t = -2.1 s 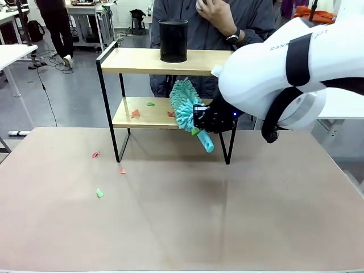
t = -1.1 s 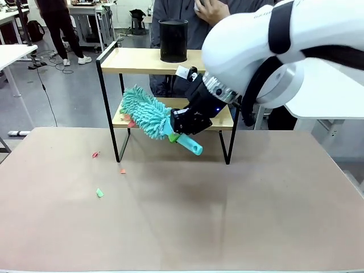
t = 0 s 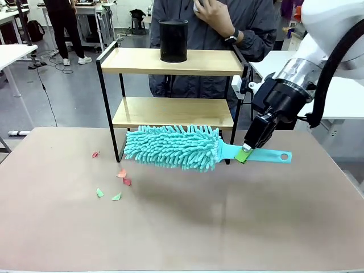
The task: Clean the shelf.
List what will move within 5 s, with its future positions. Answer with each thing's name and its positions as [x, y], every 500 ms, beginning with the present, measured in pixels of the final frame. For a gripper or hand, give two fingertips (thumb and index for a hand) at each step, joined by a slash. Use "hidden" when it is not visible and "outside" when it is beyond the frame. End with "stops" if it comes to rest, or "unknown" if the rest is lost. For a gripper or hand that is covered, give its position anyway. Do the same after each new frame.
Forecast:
turquoise microfiber duster: [189, 149] [237, 122] [338, 43] [342, 105] [340, 106] [339, 108] [340, 104] [330, 104] [300, 113] [274, 122] [247, 146]
white digital clock: [200, 3] [200, 3] [201, 3] [201, 5] [197, 47] [193, 89] [200, 100] [202, 102] hidden hidden [202, 102]
hand on the right: [206, 0]/[194, 0] [207, 0]/[194, 0] [207, 0]/[195, 0] [207, 0]/[195, 0] [203, 40]/[198, 46] [199, 79]/[201, 93] [201, 83]/[210, 94] [204, 83]/[213, 89] outside outside [238, 118]/[241, 125]
robot's left gripper: outside outside outside outside outside outside outside outside outside/[18, 106] outside/[49, 128] [31, 121]/[82, 133]
robot's right gripper: [240, 162]/[239, 161] [298, 157]/[299, 155] outside outside [363, 126]/outside outside outside outside outside outside [362, 168]/outside

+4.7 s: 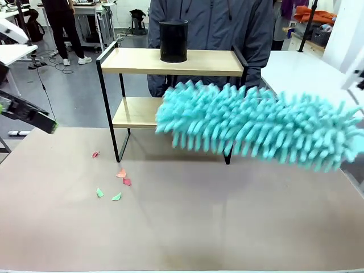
turquoise microfiber duster: [269, 127] [232, 158] [209, 180] [197, 184] [196, 184] [195, 183] [195, 183] [195, 183] [195, 180] [170, 153] [91, 93]
hand on the right: outside [238, 118]/[241, 125] [238, 122]/[239, 130] stops
robot's left gripper: outside/[52, 128] [52, 128]/[98, 140] [94, 157]/[134, 166] [130, 172]/[155, 177] [127, 202]/[158, 206] [126, 211]/[156, 213] [151, 216]/[152, 216] [149, 220]/[154, 219] [150, 219]/[154, 219] [145, 208]/[149, 208] [56, 146]/[63, 148]
robot's right gripper: outside [347, 167]/[352, 164] [316, 174]/[320, 171] [303, 175]/[307, 172] [298, 175]/[302, 172] [298, 175]/[302, 172] [298, 175]/[302, 172] [299, 174]/[302, 171] [292, 176]/[312, 159] [309, 172]/[334, 155] outside

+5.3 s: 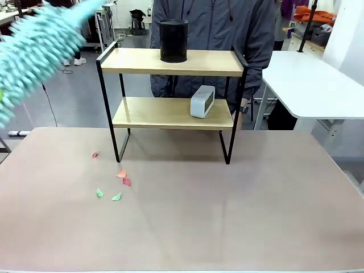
turquoise microfiber duster: [31, 54] [7, 77] [18, 102] [24, 104] [23, 104] [23, 102] [25, 102] [28, 95] [65, 45] [119, 20] [138, 25]
hand on the left: outside outside outside [49, 64]/[46, 73] [53, 75]/[43, 74] [52, 73]/[42, 72] [52, 72]/[43, 72] [56, 69]/[47, 68] [87, 54]/[79, 54] outside [149, 73]/[144, 76]
hand on the right: [235, 123]/[237, 132] [235, 123]/[237, 132] [233, 123]/[235, 131] [232, 121]/[233, 129] [231, 119]/[232, 128] [231, 119]/[232, 128] [231, 119]/[232, 128] [231, 119]/[232, 128] [229, 119]/[230, 127] outside outside
robot's left gripper: [13, 104]/[19, 107] outside/[0, 103] [32, 112]/[33, 116] [32, 112]/[34, 116] [33, 112]/[34, 116] [33, 112]/[34, 116] [22, 101]/[33, 127] [25, 105]/[34, 126] [21, 105]/[33, 132] [21, 107]/[33, 133] [51, 99]/[65, 128]
robot's right gripper: outside outside outside outside outside outside outside outside outside outside [354, 171]/outside

